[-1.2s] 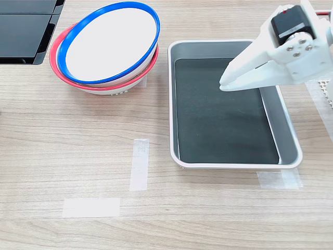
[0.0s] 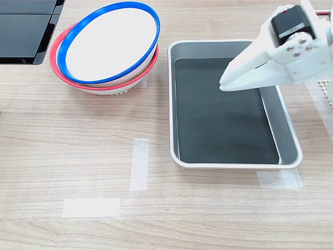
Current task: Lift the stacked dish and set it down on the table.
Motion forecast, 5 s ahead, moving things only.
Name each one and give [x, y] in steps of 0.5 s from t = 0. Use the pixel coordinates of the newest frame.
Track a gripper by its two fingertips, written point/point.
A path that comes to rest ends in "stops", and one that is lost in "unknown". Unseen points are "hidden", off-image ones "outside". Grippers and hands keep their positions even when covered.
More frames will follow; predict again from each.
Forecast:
blue-rimmed white dish: [109, 44] [109, 44] [109, 44] [108, 44] [92, 26] [55, 59] [57, 96] [69, 131] [79, 158] stops
white robot gripper: [220, 83]/[221, 89] [189, 61]/[200, 71] [159, 40]/[180, 54] [139, 29]/[161, 43] [142, 20]/[150, 32] [127, 46]/[135, 57] [131, 73]/[142, 80] [142, 97]/[155, 100] [157, 95]/[168, 96] [197, 64]/[198, 69] [218, 75]/[218, 81]

